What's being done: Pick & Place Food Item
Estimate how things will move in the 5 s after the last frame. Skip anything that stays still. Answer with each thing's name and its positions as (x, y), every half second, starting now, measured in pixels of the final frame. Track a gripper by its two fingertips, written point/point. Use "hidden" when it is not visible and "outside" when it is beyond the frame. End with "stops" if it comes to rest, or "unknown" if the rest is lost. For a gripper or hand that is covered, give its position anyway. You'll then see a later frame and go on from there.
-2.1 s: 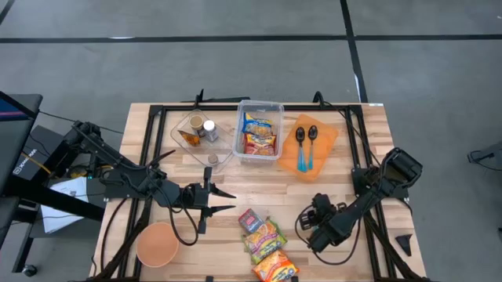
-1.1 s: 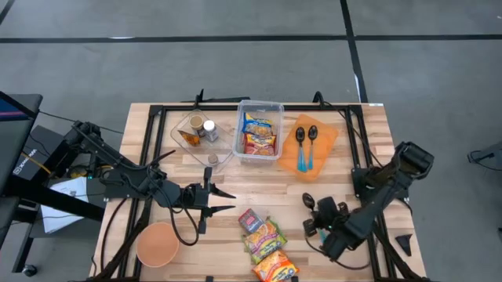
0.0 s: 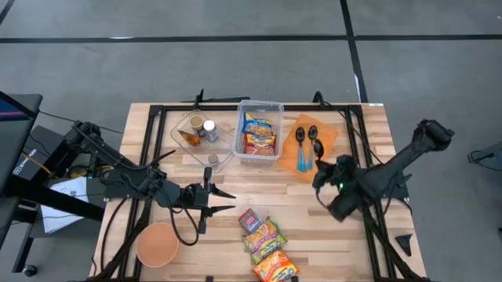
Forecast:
black spoon with blue handle: (318, 166) (313, 148) (310, 141) (311, 142) (311, 145) (311, 146) (308, 146) (306, 146) (307, 146) (315, 147) (311, 150)
black spoon with blue handle: (311, 146) (311, 146) (311, 146) (311, 146) (311, 146) (312, 147) (312, 148) (312, 148) (312, 150) (318, 153) (318, 154)
robot's right gripper: (316, 161)/(316, 161) (311, 142)/(311, 142) (308, 132)/(308, 132) (306, 134)/(306, 134) (309, 141)/(310, 141) (308, 141)/(308, 141) (308, 143)/(308, 143) (305, 143)/(307, 143) (304, 142)/(306, 142) (321, 144)/(324, 144) (313, 151)/(314, 151)

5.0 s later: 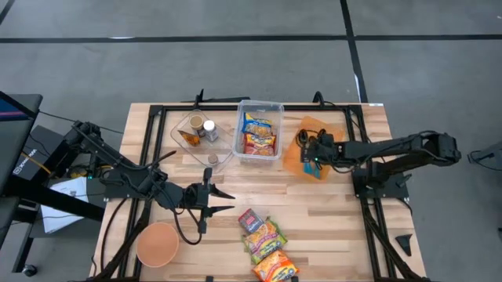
black spoon with blue handle: (311, 150) (305, 147) (301, 146) stops
robot's left gripper: (235, 199)/(235, 206) (235, 199)/(235, 206) (235, 199)/(235, 206) (235, 199)/(235, 206) (235, 199)/(235, 206) (235, 199)/(235, 206) (235, 199)/(235, 206) (235, 199)/(235, 206) (235, 199)/(235, 206) (235, 199)/(235, 206) (238, 214)/(236, 222)
robot's right gripper: (313, 151)/(314, 151) (300, 152)/(300, 152) (299, 154)/(299, 154) (302, 163)/(302, 163) (301, 162)/(301, 162) (296, 160)/(296, 160) (297, 159)/(297, 159) (302, 164)/(302, 164) (296, 198)/(296, 198) (297, 205)/(297, 205) (297, 205)/(297, 205)

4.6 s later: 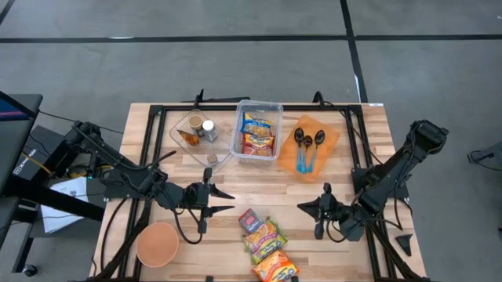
robot's left gripper: (235, 199)/(235, 206) (242, 218)/(240, 225) (247, 231)/(243, 243) (249, 226)/(241, 245) (261, 224)/(251, 245) (267, 220)/(258, 240) (265, 220)/(256, 240) (269, 229)/(259, 245) (273, 242)/(263, 258) (273, 233)/(265, 246) (269, 240)/(264, 249)

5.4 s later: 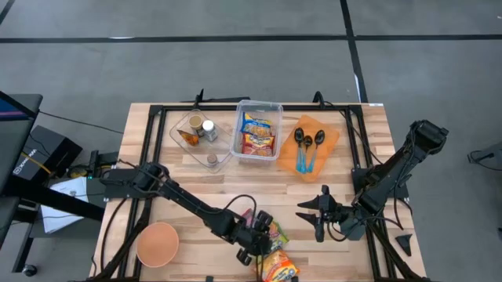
green noodle packet: (266, 240) (266, 239) (266, 238) (268, 237) (268, 237) (269, 236) (270, 235) (271, 223) (269, 184) (267, 141) (264, 114)
robot's left gripper: (270, 237)/(266, 245) (268, 236)/(264, 243) (266, 235)/(263, 242) (267, 236)/(267, 236) (270, 238)/(266, 245) (270, 236)/(266, 243) (270, 237)/(270, 237) (278, 225)/(278, 225) (281, 196)/(281, 196) (271, 137)/(271, 137) (263, 107)/(263, 107)
robot's right gripper: (296, 213)/(298, 206) (296, 213)/(298, 206) (296, 213)/(298, 206) (296, 213)/(298, 206) (296, 213)/(298, 206) (296, 214)/(298, 206) (296, 215)/(298, 207) (296, 215)/(298, 207) (300, 225)/(300, 217) (304, 229)/(303, 221) (304, 229)/(303, 221)

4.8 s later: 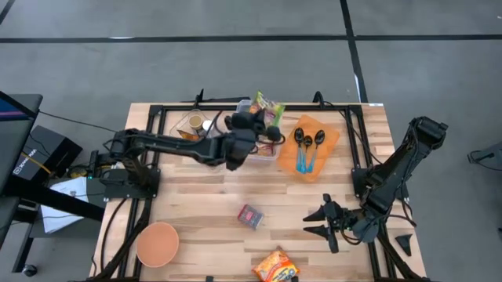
green noodle packet: (265, 113) (263, 116) (262, 120) (260, 123) stops
robot's left gripper: (264, 110)/(264, 110) (261, 111)/(261, 111) (260, 116)/(260, 116) (256, 113)/(256, 113) (257, 112)/(257, 112) (252, 109)/(260, 108) (269, 108)/(277, 116) (241, 171)/(239, 182) (230, 179)/(227, 191) (233, 190)/(230, 202) (246, 222)/(244, 232)

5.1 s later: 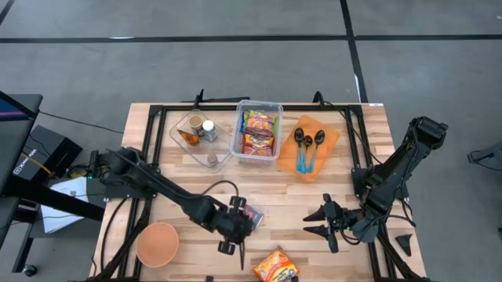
red and gray spice tin: (250, 217) (250, 217) (250, 216) (245, 215) (234, 201) (231, 197) (231, 197) (231, 197) (234, 197) (240, 200) (227, 201)
robot's left gripper: (246, 223)/(244, 232) (252, 222)/(251, 225) (253, 224)/(253, 224) (246, 223)/(246, 223) (231, 196)/(231, 196) (236, 203)/(236, 203) (240, 206)/(240, 206) (237, 200)/(237, 200) (238, 200)/(238, 200) (243, 207)/(243, 207) (230, 205)/(230, 205)

